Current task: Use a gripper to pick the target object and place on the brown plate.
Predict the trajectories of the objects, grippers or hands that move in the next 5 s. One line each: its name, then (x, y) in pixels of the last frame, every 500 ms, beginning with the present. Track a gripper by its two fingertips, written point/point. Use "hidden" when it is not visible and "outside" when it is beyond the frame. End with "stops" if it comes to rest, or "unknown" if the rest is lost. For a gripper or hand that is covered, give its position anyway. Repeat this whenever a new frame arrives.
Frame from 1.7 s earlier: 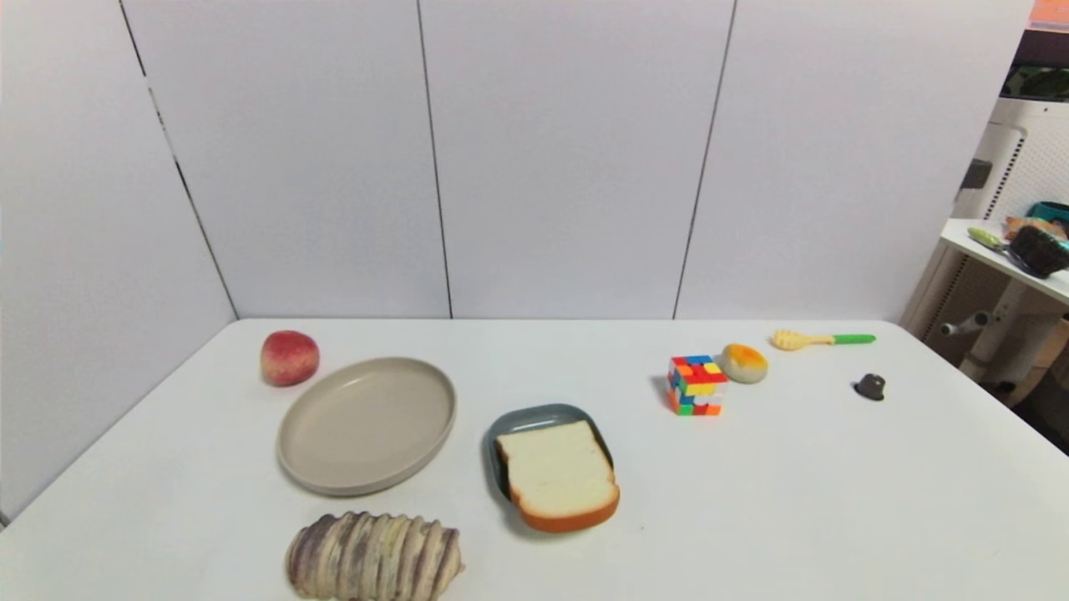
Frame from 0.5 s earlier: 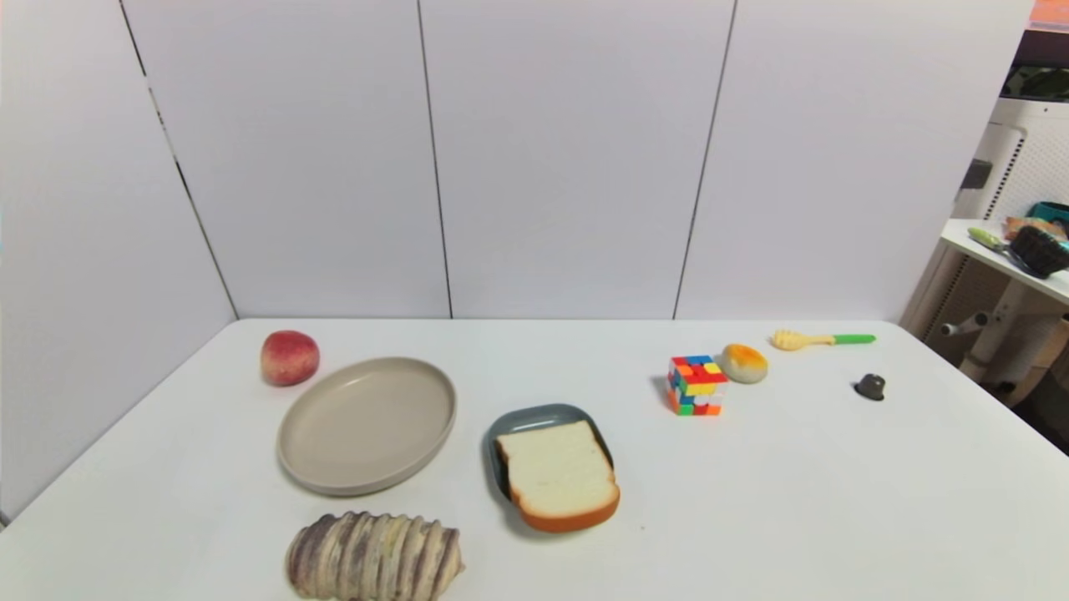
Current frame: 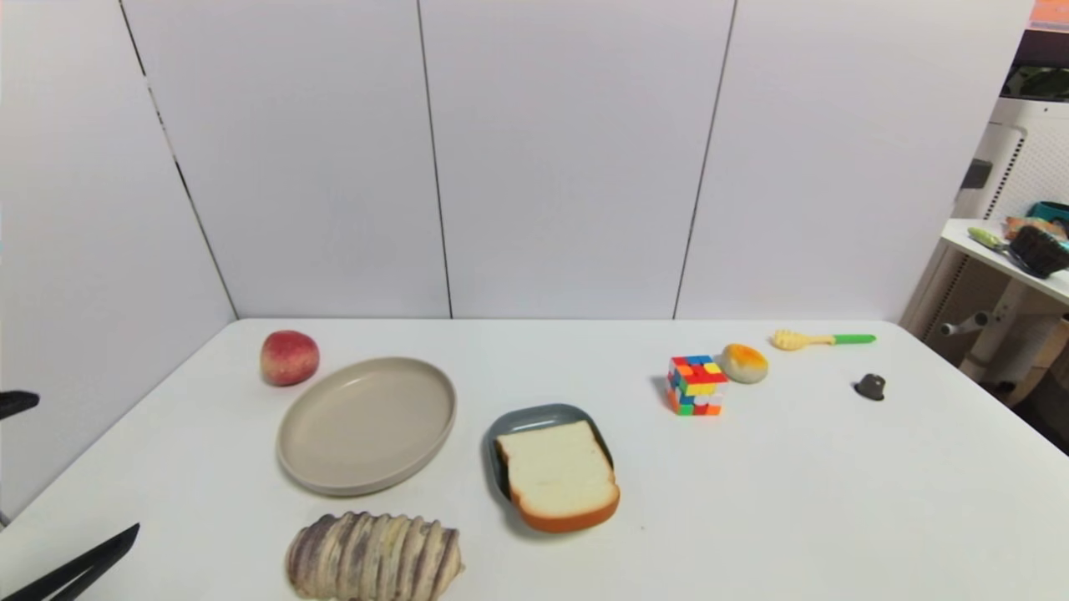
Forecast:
black robot gripper: (38, 397)/(139, 524) (249, 397)/(288, 546) (427, 404)/(445, 553) (523, 422)/(559, 565) (539, 434)/(589, 581) (541, 432)/(593, 573) (544, 422)/(597, 553) (548, 411)/(599, 534) (548, 407)/(597, 525) (552, 410)/(595, 519) (558, 426)/(588, 509)

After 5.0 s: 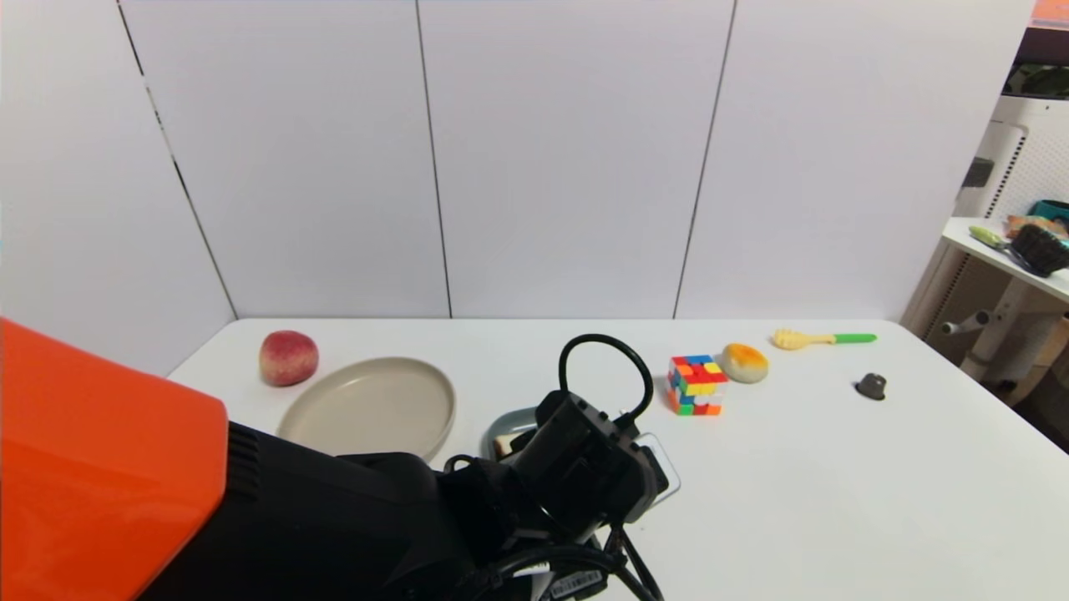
slice of white bread: (558, 476) (559, 471) (560, 467) hidden (391, 249) (339, 293) (346, 336) (355, 360) (361, 387) (371, 426) (371, 426)
black robot gripper: (558, 426)/(588, 509) (558, 423)/(588, 504) (554, 404)/(584, 485) (498, 314)/(532, 392) (368, 215)/(407, 281) (315, 265)/(355, 324) (323, 311)/(363, 362) (320, 319)/(375, 380) (295, 333)/(379, 412) (233, 410)/(347, 491) (127, 475)/(244, 535)

